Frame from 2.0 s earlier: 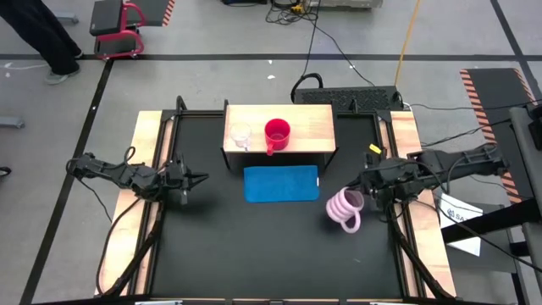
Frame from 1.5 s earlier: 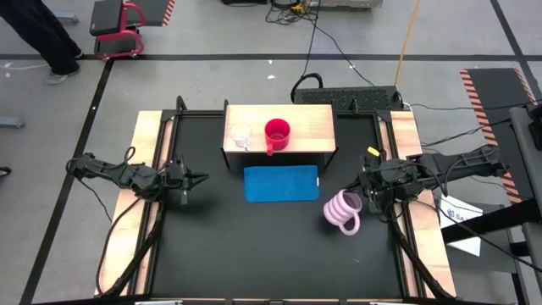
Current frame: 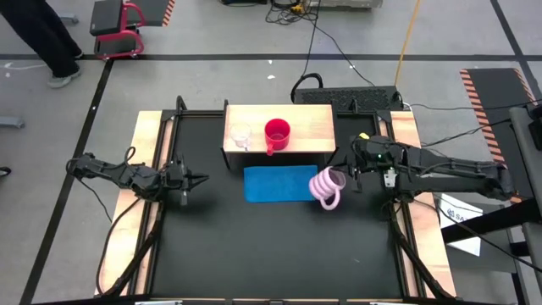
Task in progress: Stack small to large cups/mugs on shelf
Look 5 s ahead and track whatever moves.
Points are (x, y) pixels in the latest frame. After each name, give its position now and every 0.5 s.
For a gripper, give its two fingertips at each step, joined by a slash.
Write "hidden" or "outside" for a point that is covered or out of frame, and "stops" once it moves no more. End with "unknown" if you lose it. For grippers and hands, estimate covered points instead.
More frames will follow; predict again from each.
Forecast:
lilac ribbed mug: (327, 186) (323, 176) (318, 152) (313, 143) (311, 135) stops
right gripper: (327, 167)/(329, 170) (322, 157)/(324, 160) (316, 132)/(318, 136) (311, 124)/(313, 128) (307, 116)/(309, 119) (308, 116)/(310, 119) (308, 117)/(310, 120) (307, 119)/(309, 123) (306, 119)/(307, 122) (304, 118)/(309, 125) (303, 118)/(311, 128)

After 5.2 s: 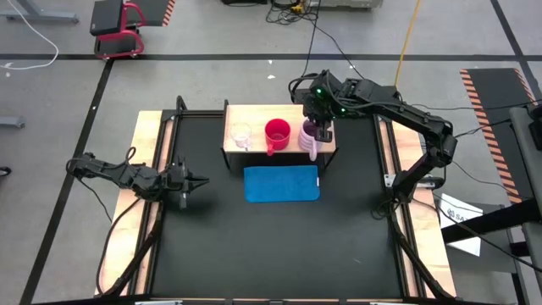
right gripper: (302, 118)/(312, 130) (303, 117)/(313, 129) (313, 115)/(322, 128) (328, 121)/(335, 132) (343, 127)/(347, 135) (356, 136)/(358, 141) (361, 155)/(362, 158) (364, 166)/(364, 168) (361, 165)/(361, 166) (346, 169)/(346, 171) (339, 175)/(339, 176)

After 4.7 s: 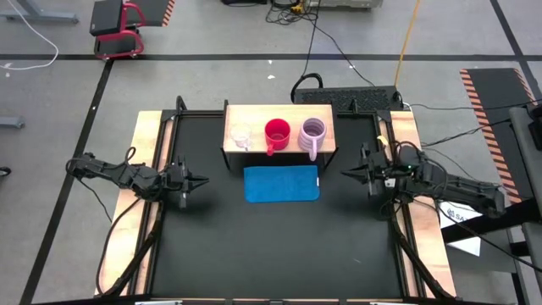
left gripper: (209, 179)/(209, 180) (209, 179)/(209, 180) (211, 179)/(211, 181) (219, 184)/(219, 185) stops
right gripper: (340, 172)/(340, 174) (338, 177)/(338, 178) (337, 183)/(337, 185) (339, 191)/(339, 192) stops

